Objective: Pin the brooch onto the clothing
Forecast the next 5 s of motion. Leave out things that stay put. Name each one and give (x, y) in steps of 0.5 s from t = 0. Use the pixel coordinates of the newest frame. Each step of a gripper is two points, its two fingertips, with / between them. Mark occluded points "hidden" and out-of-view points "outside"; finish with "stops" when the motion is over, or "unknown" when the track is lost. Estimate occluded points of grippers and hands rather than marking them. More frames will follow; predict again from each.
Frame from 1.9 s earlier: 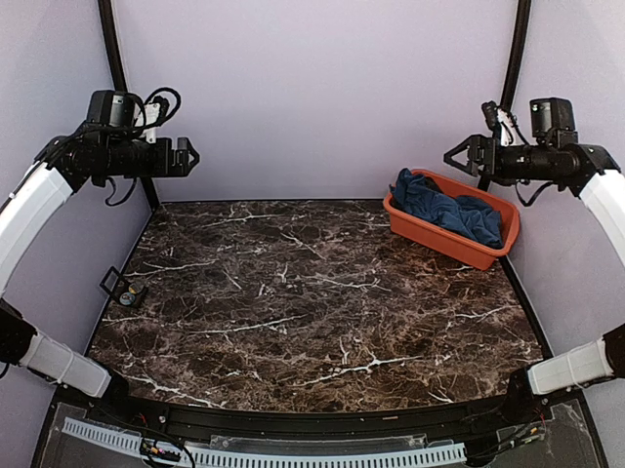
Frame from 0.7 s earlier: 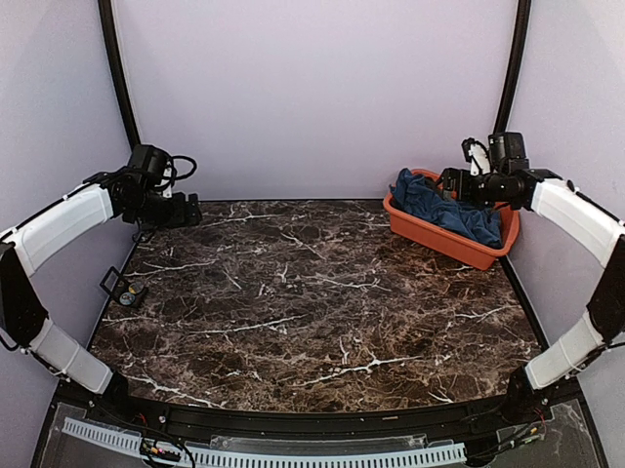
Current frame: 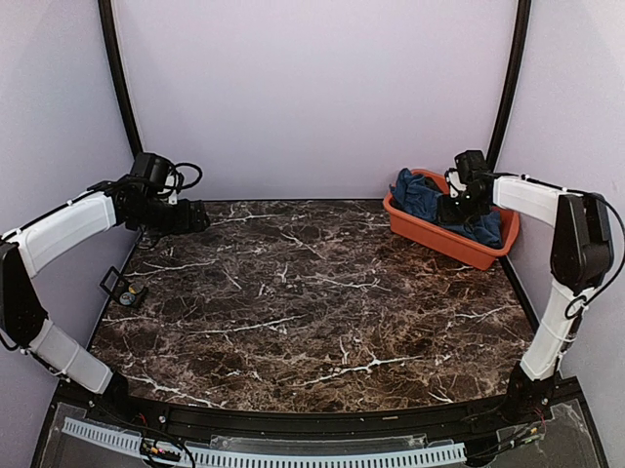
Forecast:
blue T-shirt: (446, 210) (446, 209) (423, 186) (374, 205) (375, 230) (378, 229) (379, 228) (357, 244) (296, 279) (301, 292) (293, 291)
robot's left gripper: (174, 229)/(208, 223) (177, 226)/(211, 219) (187, 195)/(217, 188) (208, 189)/(234, 185) (332, 236)/(360, 275) (348, 242)/(370, 275) (360, 232)/(377, 251) (327, 199)/(329, 200) (243, 212)/(245, 213) (222, 236)/(223, 237) (206, 231)/(208, 232)
robot's right gripper: (438, 216)/(457, 216) (447, 196)/(448, 196) (408, 88)/(409, 88) (381, 106)/(382, 105) (377, 135)/(378, 134) (375, 145)/(376, 145) (375, 146)/(376, 146) (384, 157)/(385, 157) (331, 243)/(344, 227) (363, 281)/(383, 253) (405, 290)/(433, 275)

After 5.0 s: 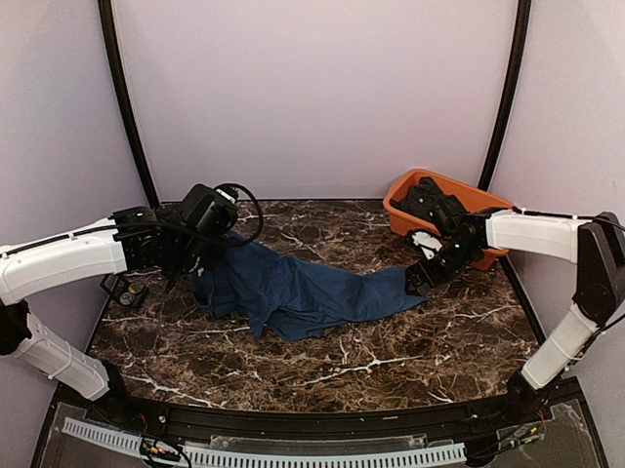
blue T-shirt: (292, 291) (287, 290) (284, 293) (286, 297) (293, 301) (295, 301) (296, 301) (297, 297) (299, 263) (312, 194) (339, 181)
robot's left gripper: (206, 231)/(207, 232) (204, 231)/(205, 232) (203, 239)/(206, 241) (192, 235)/(229, 258) (237, 267)/(263, 296) (232, 297)/(256, 319) (239, 317)/(257, 334) (239, 325)/(239, 326) (216, 187)/(216, 187) (190, 78)/(190, 78) (166, 50)/(166, 50)
robot's right gripper: (407, 291)/(435, 277) (405, 301)/(428, 294) (407, 298)/(418, 296) (409, 293)/(410, 293) (407, 287)/(408, 287) (408, 285)/(409, 284) (408, 281)/(409, 280) (408, 277)/(409, 277) (404, 175)/(405, 175) (433, 85)/(434, 85) (446, 77)/(447, 77)

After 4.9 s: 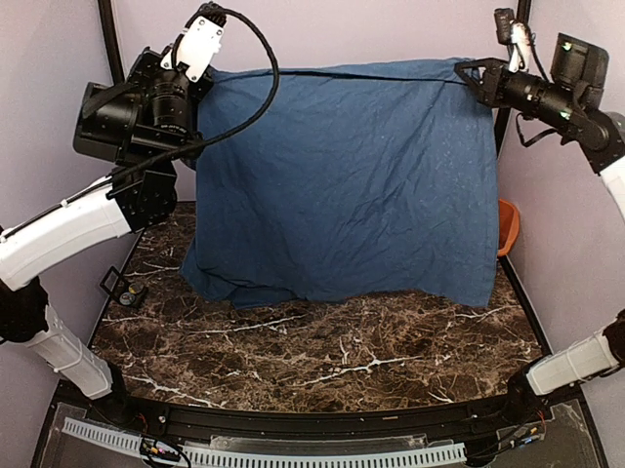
blue T-shirt: (344, 183) (304, 167) (331, 219) (342, 272) (346, 291) (348, 298) (349, 298) (349, 298) (349, 298) (345, 296) (341, 293)
robot's left gripper: (170, 46)/(171, 47) (186, 31)/(186, 31) (215, 94)/(215, 94) (244, 301)/(244, 301) (246, 343)/(246, 344) (219, 269)/(250, 302) (202, 243)/(234, 244) (225, 257)/(256, 246) (236, 267)/(259, 256) (248, 262)/(249, 261) (246, 219)/(247, 219)
robot's right gripper: (454, 68)/(456, 68) (423, 63)/(425, 63) (446, 153)/(447, 153) (450, 270)/(451, 270) (445, 313)/(449, 314) (437, 253)/(463, 264) (400, 244)/(421, 252) (383, 270)/(404, 275) (378, 286)/(398, 289) (374, 300)/(392, 302) (371, 305)/(389, 308)

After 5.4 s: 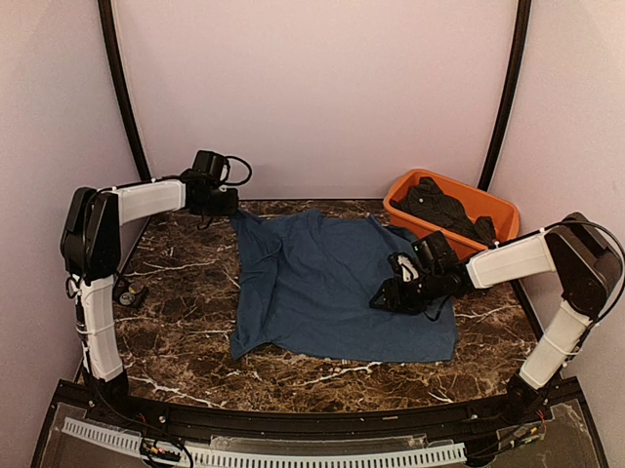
blue T-shirt: (337, 291) (337, 293) (337, 293) (337, 294) (337, 294) (331, 294) (320, 296) stops
robot's left gripper: (225, 207)/(234, 206) (221, 231)/(246, 229) (259, 252)/(276, 256) (264, 262)/(273, 265) (260, 265)/(261, 265) (224, 236)/(224, 236) (181, 292)/(181, 292) (174, 238)/(212, 243) (223, 258)/(244, 279) (226, 278)/(238, 304) (229, 285)/(237, 308)
robot's right gripper: (371, 305)/(387, 309) (371, 306)/(387, 309) (370, 307)/(387, 311) (370, 307)/(386, 311) (370, 307)/(386, 311) (370, 308)/(385, 312) (371, 308)/(387, 312) (374, 273)/(402, 265) (402, 287)/(421, 258) (408, 312)/(422, 281) (407, 320)/(420, 293)

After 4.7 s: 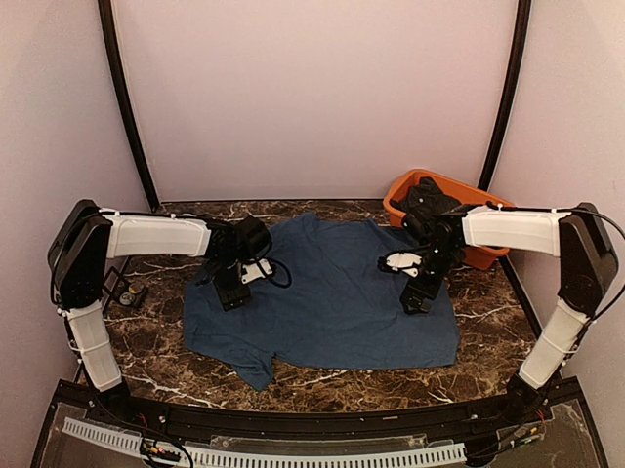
robot's left gripper: (227, 281)/(237, 306) (230, 290)/(237, 309) (237, 303)/(237, 304) (230, 290)/(231, 291) (232, 281)/(232, 281) (233, 288)/(233, 288) (216, 248)/(231, 282) (122, 238)/(159, 244) (117, 269)/(152, 267) (125, 285)/(154, 277) (126, 289)/(153, 282)
robot's right gripper: (408, 313)/(421, 282) (408, 328)/(420, 302) (408, 319)/(411, 313) (411, 313)/(411, 312) (414, 303)/(415, 302) (415, 301)/(419, 295) (404, 286)/(422, 261) (388, 234)/(417, 224) (395, 229)/(414, 233) stops

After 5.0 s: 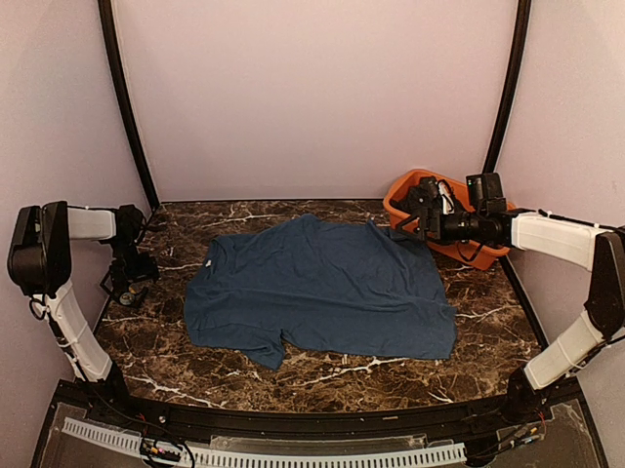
round yellow brooch: (136, 288) (137, 288) (140, 288) (142, 287) (142, 286) (143, 285) (152, 300) stops
robot's left gripper: (126, 289)/(153, 282) (130, 289)/(153, 282) (132, 288)/(152, 282) (136, 287)/(150, 283) (136, 285)/(148, 282) (138, 282)/(147, 279) (142, 280)/(144, 279) (138, 274)/(157, 268) (151, 298)/(179, 293) (146, 306)/(174, 301) (152, 304)/(174, 300)
robot's right gripper: (397, 228)/(414, 232) (397, 228)/(414, 232) (397, 228)/(414, 232) (397, 228)/(414, 232) (397, 228)/(414, 232) (397, 229)/(414, 232) (397, 229)/(414, 232) (397, 229)/(414, 233) (390, 233)/(406, 237) (387, 236)/(403, 239) (386, 237)/(403, 240)

